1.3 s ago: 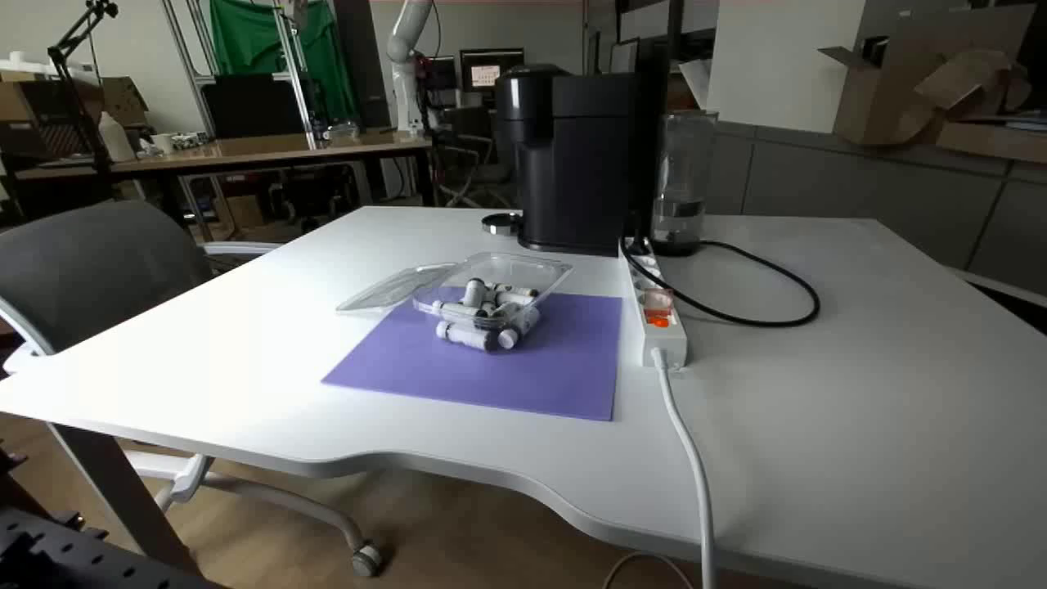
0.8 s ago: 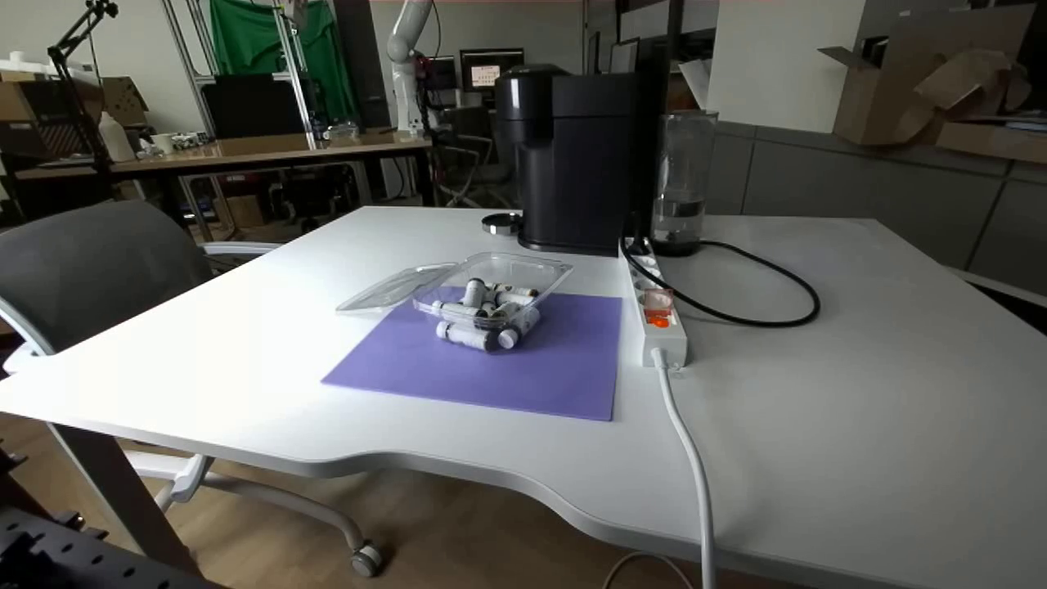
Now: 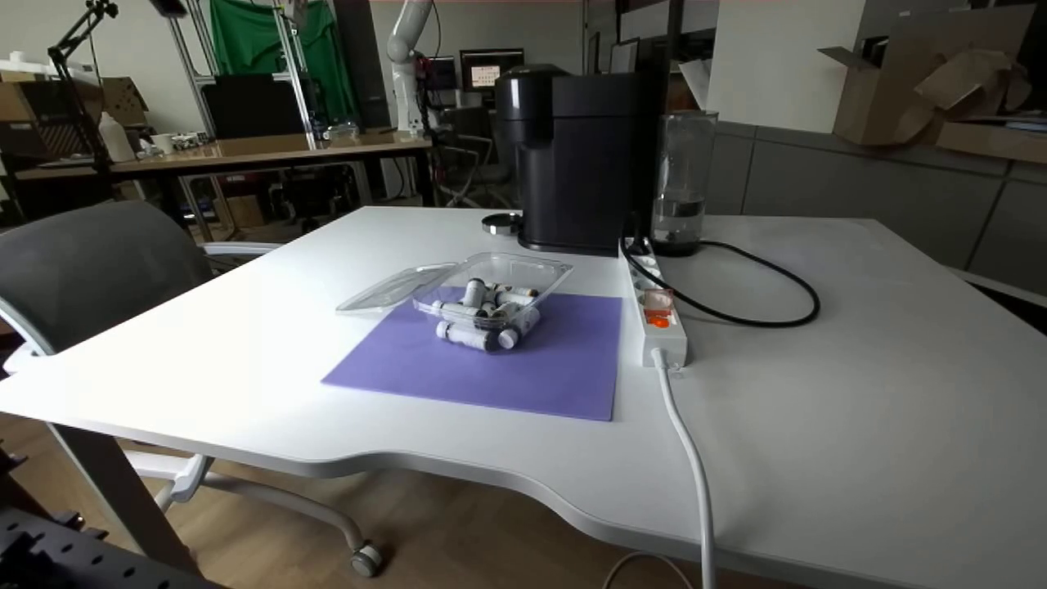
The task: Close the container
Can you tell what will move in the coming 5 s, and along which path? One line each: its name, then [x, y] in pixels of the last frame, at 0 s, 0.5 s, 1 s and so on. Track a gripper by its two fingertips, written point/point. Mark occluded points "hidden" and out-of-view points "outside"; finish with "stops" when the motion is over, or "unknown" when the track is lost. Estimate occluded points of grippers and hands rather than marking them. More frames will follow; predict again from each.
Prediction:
gripper: outside/[185, 12] [352, 90]/[274, 131] [363, 111]/[283, 150] [400, 158]/[333, 192] [407, 206]/[352, 236] [405, 222]/[357, 258] [399, 229]/[363, 274] [397, 242]/[361, 287] [389, 259]/[359, 305] [394, 269]/[370, 317] [401, 269]/[377, 318]

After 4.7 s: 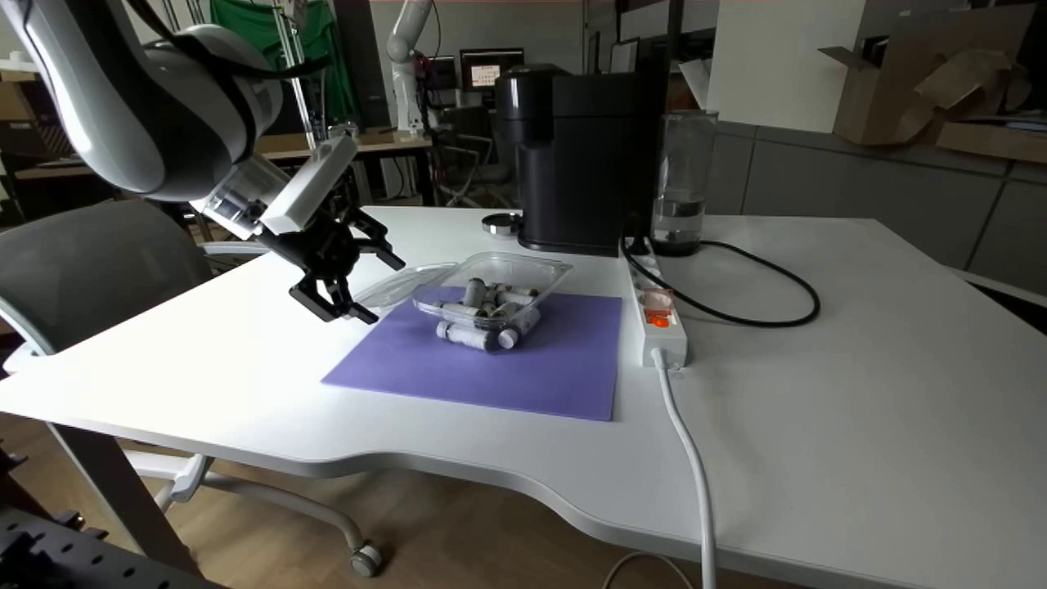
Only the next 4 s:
clear plastic container lid: [398, 288] [398, 286] [398, 280] [402, 256] [408, 237] [417, 219] [445, 214] [480, 255] [492, 275]
gripper: [397, 270]/[373, 319] [403, 267]/[380, 316] [400, 256]/[380, 306] [402, 229]/[385, 282] [403, 199]/[386, 255] [406, 174]/[385, 234] [442, 170]/[406, 231] [492, 164]/[445, 226] [490, 191]/[426, 234]

